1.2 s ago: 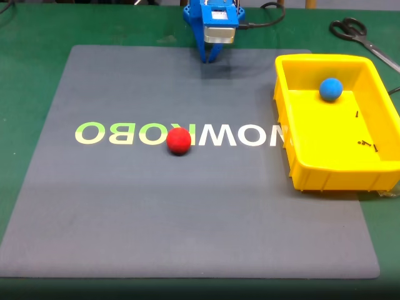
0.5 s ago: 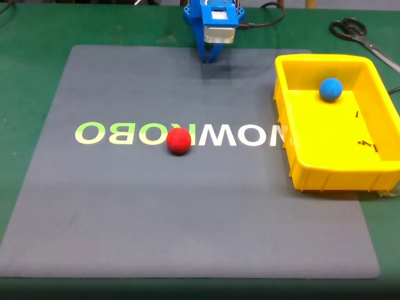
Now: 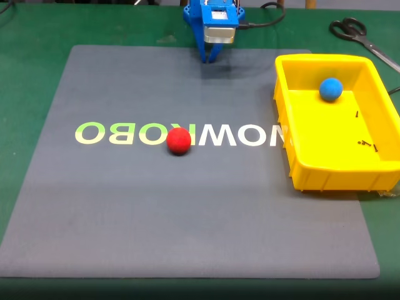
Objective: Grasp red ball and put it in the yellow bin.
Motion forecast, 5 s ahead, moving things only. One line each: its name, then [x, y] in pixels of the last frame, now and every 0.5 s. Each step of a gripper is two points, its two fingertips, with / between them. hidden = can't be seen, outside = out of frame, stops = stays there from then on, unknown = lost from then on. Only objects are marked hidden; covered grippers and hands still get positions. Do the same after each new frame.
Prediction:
red ball: [179, 141] [179, 141] [179, 141] [179, 141] [179, 141] [179, 141] [179, 141] [179, 141] [176, 141] [171, 141] [226, 82]
blue gripper: [204, 62]/[210, 62] [204, 62]/[210, 62] [198, 59]/[229, 60] [181, 47]/[227, 50] [160, 73]/[209, 77] [152, 102]/[202, 105] [150, 125]/[201, 129] [155, 140]/[204, 144] [158, 147]/[195, 150] [160, 150]/[182, 152] [214, 94]/[239, 95]

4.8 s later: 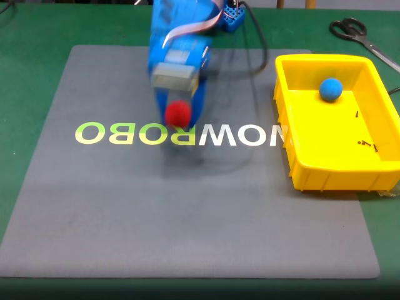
red ball: [178, 114] [323, 17] [360, 41] [353, 90] [351, 119] [353, 121] stops
blue gripper: [166, 124]/[189, 127] [311, 33]/[339, 29] [351, 58]/[374, 51] [352, 63]/[391, 48] [352, 64]/[396, 45] outside outside outside [207, 64]/[213, 63] stops

